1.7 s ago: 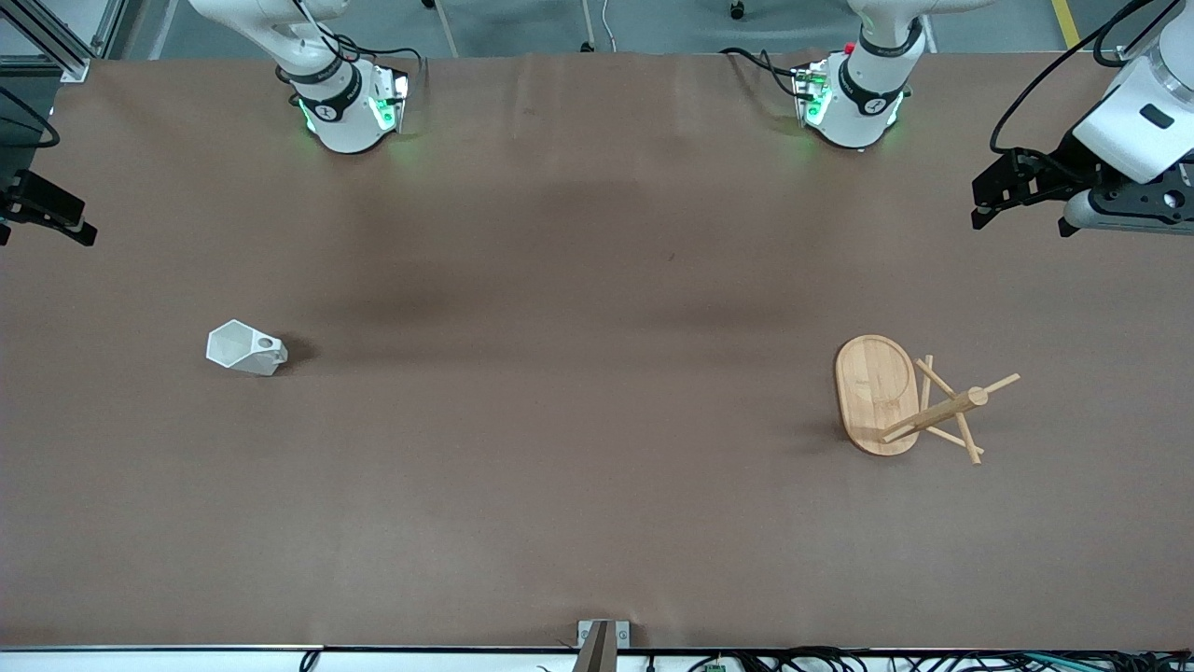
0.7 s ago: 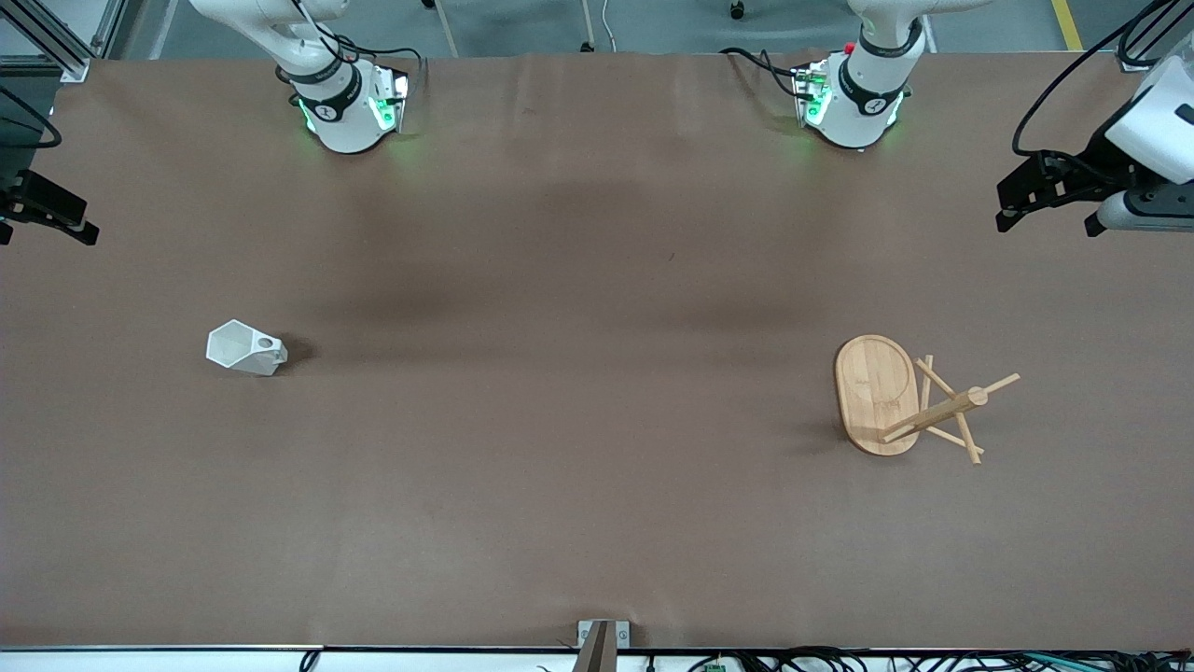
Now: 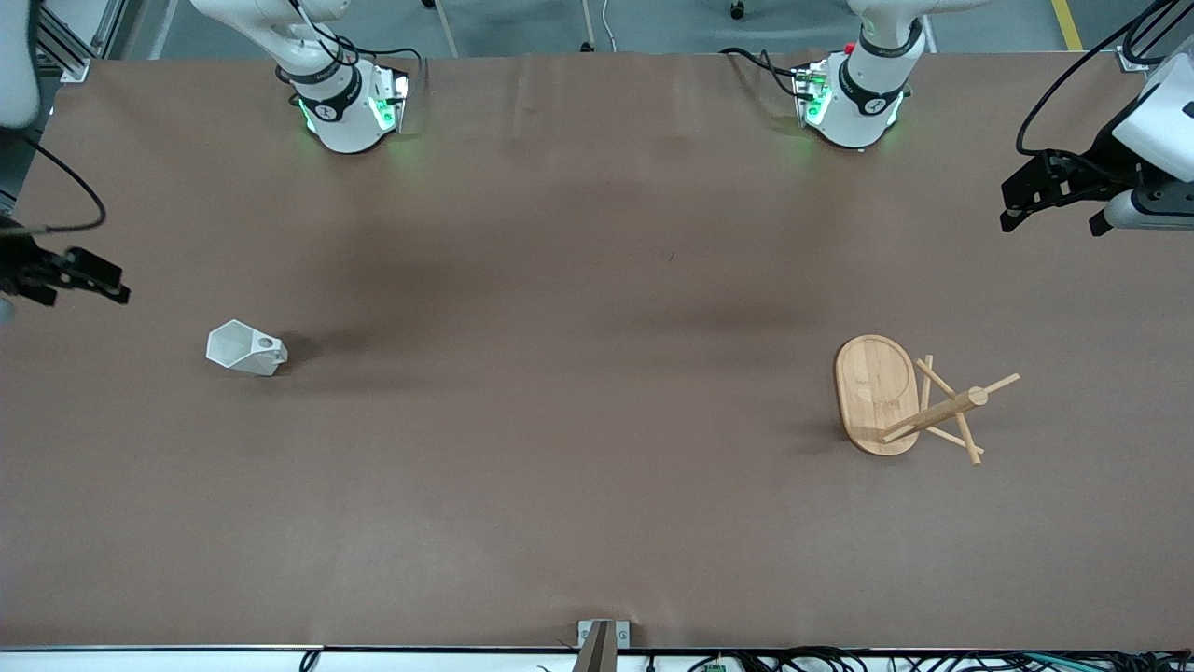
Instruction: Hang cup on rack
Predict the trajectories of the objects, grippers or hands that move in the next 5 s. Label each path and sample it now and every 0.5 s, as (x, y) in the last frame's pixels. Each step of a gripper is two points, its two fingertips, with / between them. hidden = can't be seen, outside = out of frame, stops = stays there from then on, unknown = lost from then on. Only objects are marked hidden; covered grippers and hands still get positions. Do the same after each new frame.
white faceted cup: (246, 347) (246, 347) (246, 347) (244, 347) (254, 332) (310, 304) (383, 275) (477, 254) (539, 232) (581, 196) (593, 187)
robot's left gripper: (1007, 226)/(1089, 229) (1009, 235)/(1092, 239) (1011, 240)/(1094, 244) (1011, 240)/(1094, 244) (1012, 241)/(1094, 245) (994, 243)/(1075, 250) (847, 217)/(920, 247) (724, 176)/(783, 229) (647, 140)/(696, 197) (623, 135)/(667, 191) (618, 152)/(656, 210)
robot's right gripper: (55, 298)/(123, 296) (139, 349)/(194, 341) (175, 352)/(219, 345) (206, 356)/(220, 354) (232, 336)/(234, 336) (267, 312)/(269, 311) (363, 287)/(365, 286) (467, 267)/(468, 266) (531, 245)/(532, 244) (575, 208)/(576, 206) (586, 198)/(587, 196)

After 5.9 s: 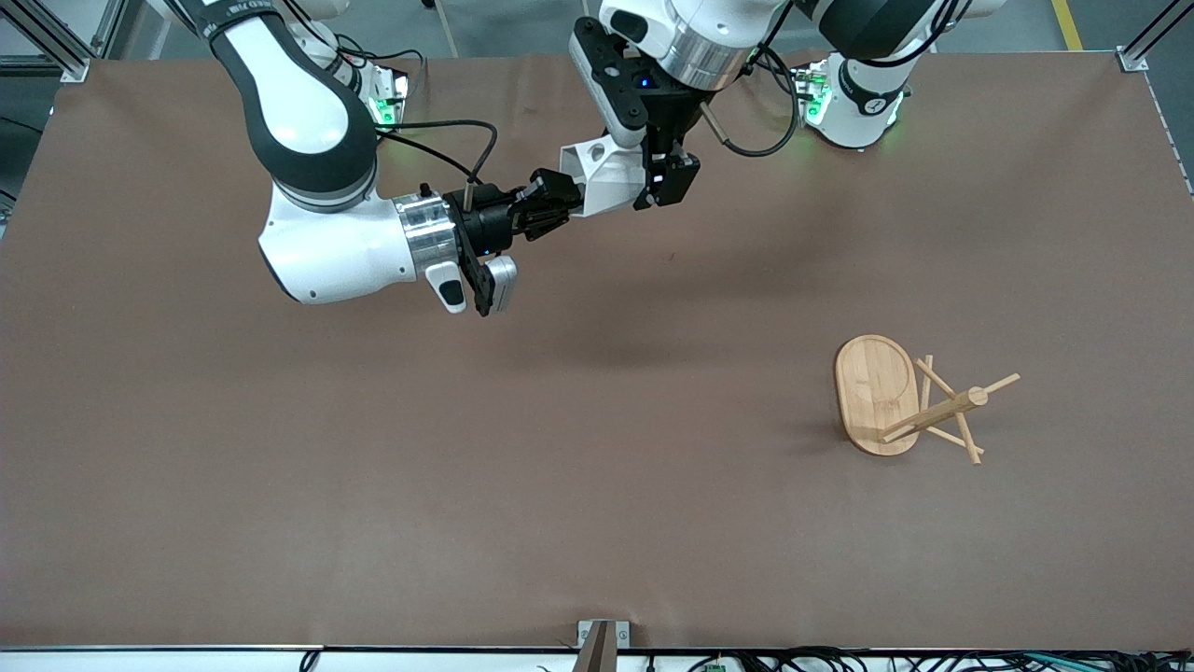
white faceted cup: (608, 175) (608, 175) (609, 177) (617, 193) (657, 231) (710, 265) (756, 289) (788, 306) (812, 324) (846, 336) (857, 344)
robot's left gripper: (609, 142)/(640, 203) (615, 148)/(640, 205) (617, 155)/(638, 203) (626, 169)/(652, 216) (663, 201)/(702, 241) (693, 232)/(745, 260) (744, 258)/(799, 281) (759, 270)/(809, 288) (802, 291)/(848, 308) (837, 304)/(881, 324) (845, 311)/(886, 334)
robot's right gripper: (605, 189)/(606, 188) (605, 191)/(606, 189) (605, 192)/(607, 187) (575, 220)/(588, 186) (473, 273)/(495, 233) (292, 282)/(341, 247) (159, 255)/(230, 230) (39, 233)/(124, 218) (34, 221)/(115, 216) (27, 223)/(109, 224) (25, 227)/(106, 229)

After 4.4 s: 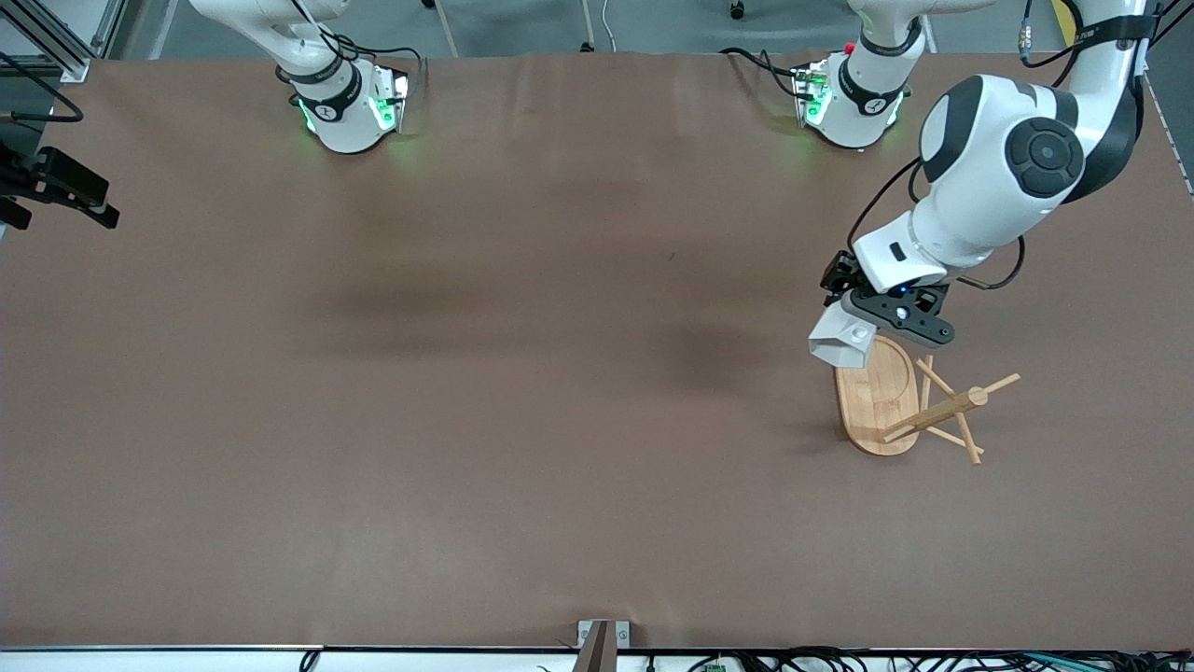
white faceted cup: (843, 334) (853, 342) (867, 351) (882, 360) (896, 371) (905, 379) (914, 386) stops
robot's left gripper: (831, 302)/(875, 322) (840, 309)/(882, 330) (858, 317)/(899, 341) (876, 325)/(918, 349) (885, 339)/(927, 363) (888, 347)/(929, 370) (902, 354)/(948, 378) (912, 357)/(971, 382) (937, 311)/(1001, 324) (948, 258)/(1018, 259) (984, 246)/(1063, 248)

